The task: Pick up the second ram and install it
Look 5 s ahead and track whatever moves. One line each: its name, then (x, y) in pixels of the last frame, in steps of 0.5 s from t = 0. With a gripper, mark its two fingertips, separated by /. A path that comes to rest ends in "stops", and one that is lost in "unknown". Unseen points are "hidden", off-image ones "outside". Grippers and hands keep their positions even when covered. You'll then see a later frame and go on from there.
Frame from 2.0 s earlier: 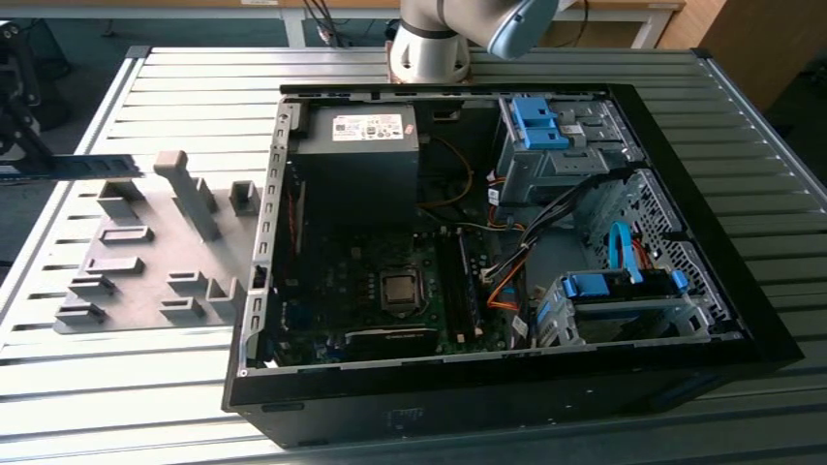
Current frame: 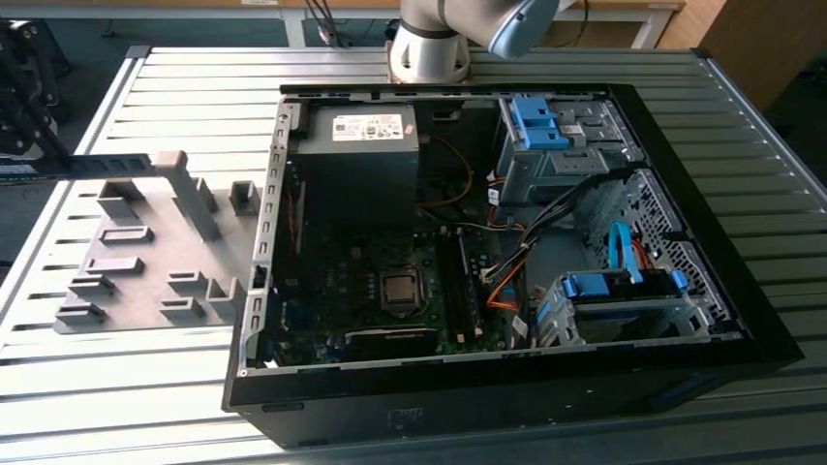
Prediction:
blue-green RAM stick: (65, 167) (69, 167) (73, 167) (76, 167) (81, 167) (86, 167) (91, 167) (95, 167) (100, 167) (105, 166) (110, 166)
gripper: (57, 179)/(56, 183) (61, 179)/(60, 183) (65, 179)/(64, 182) (70, 179)/(68, 182) (74, 179)/(72, 182) (78, 178)/(76, 182) (83, 178)/(81, 182) (88, 178)/(86, 182) (92, 178)/(91, 181) (97, 178)/(96, 181) (102, 178)/(101, 181)

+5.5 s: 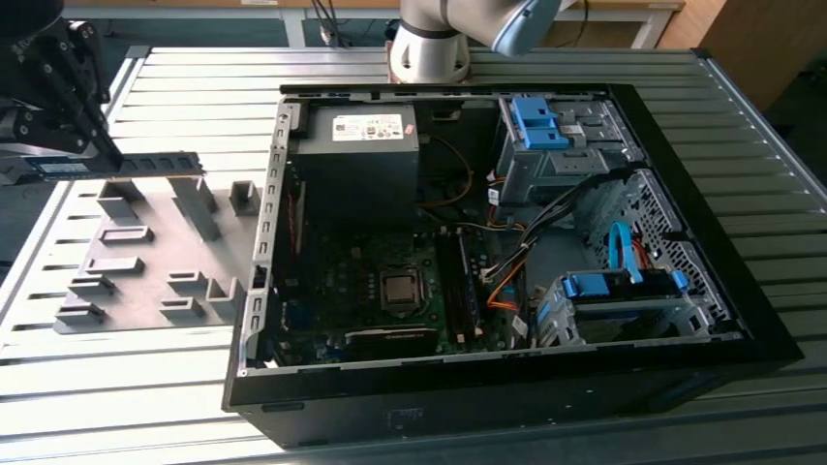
blue-green RAM stick: (115, 165) (120, 165) (125, 165) (131, 165) (136, 165) (142, 165) (149, 164) (156, 164) (164, 164) (176, 164) (187, 164)
gripper: (107, 177)/(106, 181) (112, 177)/(111, 181) (117, 177)/(116, 180) (122, 177)/(121, 180) (128, 177)/(126, 180) (133, 176)/(131, 180) (139, 176)/(138, 179) (146, 176)/(144, 179) (156, 175)/(155, 179) (168, 175)/(167, 178) (178, 175)/(177, 178)

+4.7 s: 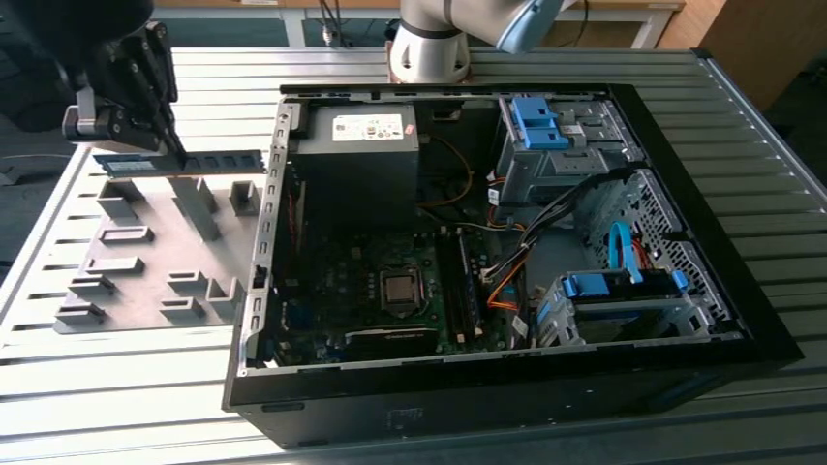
blue-green RAM stick: (181, 164) (191, 163) (201, 163) (211, 162) (222, 162) (233, 161) (244, 161) (255, 161) (267, 161) (279, 160) (292, 160)
gripper: (172, 175)/(170, 178) (182, 174)/(181, 178) (190, 174)/(189, 177) (199, 174)/(198, 177) (213, 173)/(212, 177) (223, 173)/(223, 176) (234, 172)/(233, 176) (246, 172)/(246, 175) (258, 171)/(257, 175) (269, 171)/(269, 174) (282, 170)/(282, 174)

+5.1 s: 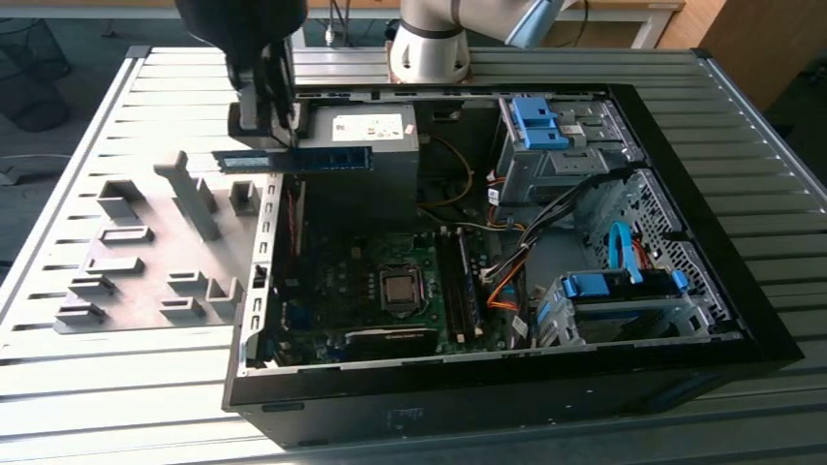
blue-green RAM stick: (295, 160) (308, 160) (321, 159) (335, 159) (349, 159) (363, 159) (378, 158) (393, 158) (407, 157) (417, 156) (421, 156)
gripper: (285, 170)/(285, 174) (299, 170)/(299, 173) (313, 169)/(312, 173) (326, 169)/(326, 172) (341, 168)/(341, 171) (356, 168)/(356, 171) (370, 167)/(370, 170) (386, 166)/(387, 170) (400, 166)/(400, 169) (409, 165)/(409, 169) (414, 165)/(414, 168)

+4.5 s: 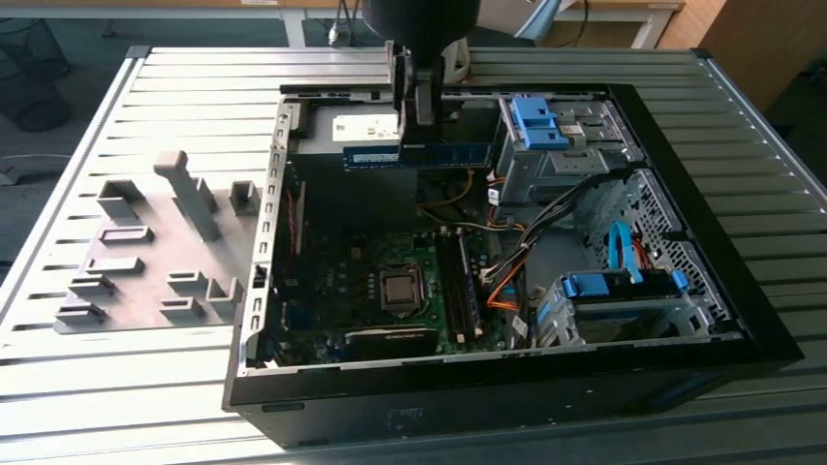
blue-green RAM stick: (417, 156) (421, 156) (426, 156) (434, 156) (442, 156) (450, 156) stops
gripper: (409, 165)/(409, 169) (414, 165)/(414, 168) (414, 165)/(414, 168) (415, 165)/(415, 168) (430, 165)/(430, 168) (441, 164)/(442, 167) stops

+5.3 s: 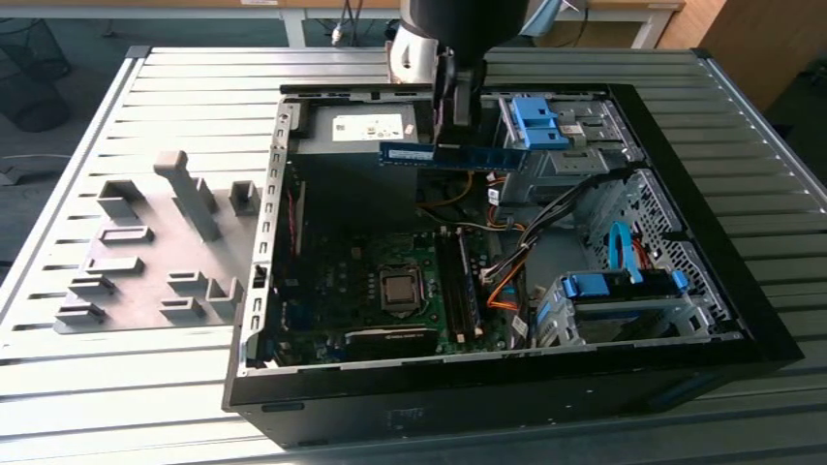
blue-green RAM stick: (452, 156) (453, 157) (454, 158) (454, 159) (455, 161) (455, 163) (455, 165) (455, 167) (455, 170) stops

